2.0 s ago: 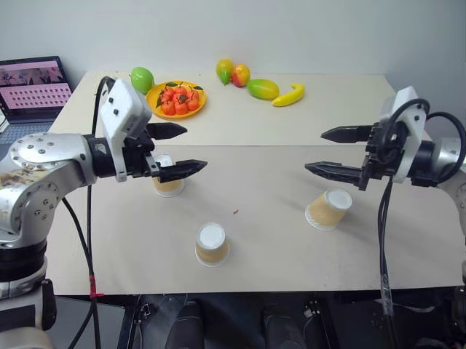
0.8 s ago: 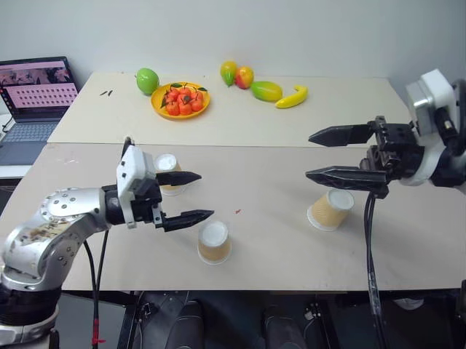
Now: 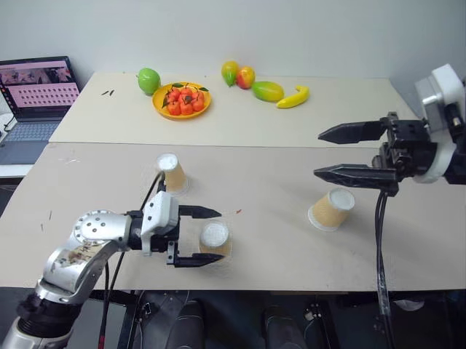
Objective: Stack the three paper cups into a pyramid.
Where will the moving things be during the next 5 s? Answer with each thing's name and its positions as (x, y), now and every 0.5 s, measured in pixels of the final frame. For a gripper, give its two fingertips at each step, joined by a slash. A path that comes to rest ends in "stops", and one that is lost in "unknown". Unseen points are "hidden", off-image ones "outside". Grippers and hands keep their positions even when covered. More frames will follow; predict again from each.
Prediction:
tan paper cup: (214, 244) (215, 242) (216, 241) (225, 229) (253, 212) (270, 202) stops
left gripper: (221, 215)/(224, 257) (223, 217)/(227, 252) (225, 219)/(229, 248) (232, 208)/(238, 233) (262, 193)/(267, 217) (280, 175)/(286, 199) (277, 131)/(289, 160) (273, 87)/(292, 120) (167, 98)/(195, 117) (147, 154)/(176, 167) (154, 160)/(182, 171)
right gripper: (317, 137)/(313, 172) (321, 136)/(315, 171) (325, 135)/(318, 169) (329, 133)/(320, 167) (333, 134)/(320, 169) (335, 135)/(320, 169) (330, 136)/(316, 170) (325, 137)/(312, 170) (309, 136)/(301, 170) (299, 134)/(295, 168) (302, 134)/(299, 168)

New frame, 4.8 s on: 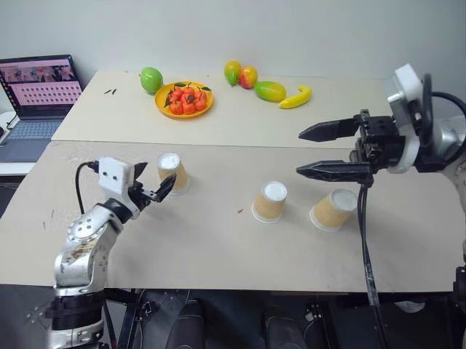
tan paper cup: (170, 174) (170, 174) (194, 183) (217, 193) (235, 200) (240, 201) stops
left gripper: (148, 162)/(176, 174) (163, 158)/(190, 167) (192, 166)/(211, 180) (218, 175)/(231, 194) (237, 182)/(248, 203) (245, 181)/(257, 204) (241, 158)/(254, 187) (220, 124)/(236, 158) (208, 120)/(226, 150) (211, 113)/(229, 144) (209, 116)/(226, 149)
right gripper: (299, 136)/(296, 170) (307, 130)/(303, 165) (309, 133)/(302, 168) (312, 135)/(305, 170) (320, 135)/(310, 170) (324, 135)/(312, 169) (325, 138)/(312, 172) (345, 164)/(330, 190) (372, 197)/(352, 213) (358, 199)/(338, 212) (341, 194)/(323, 208)

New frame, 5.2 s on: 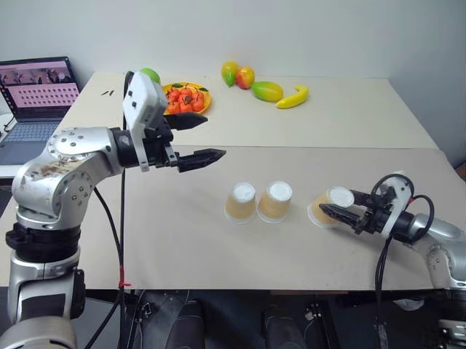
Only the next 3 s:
tan paper cup: (329, 208) (328, 201) (289, 167) (275, 175) (264, 182) stops
left gripper: (208, 119)/(226, 152) (205, 124)/(224, 156) (191, 148)/(210, 176) (188, 150)/(209, 178) (185, 151)/(208, 179) (185, 150)/(208, 177) (185, 148)/(208, 174)
right gripper: (336, 190)/(319, 206) (335, 183)/(319, 196) (290, 142)/(277, 172) (275, 152)/(264, 179) (264, 159)/(253, 185) (266, 148)/(256, 177) (268, 138)/(260, 169)

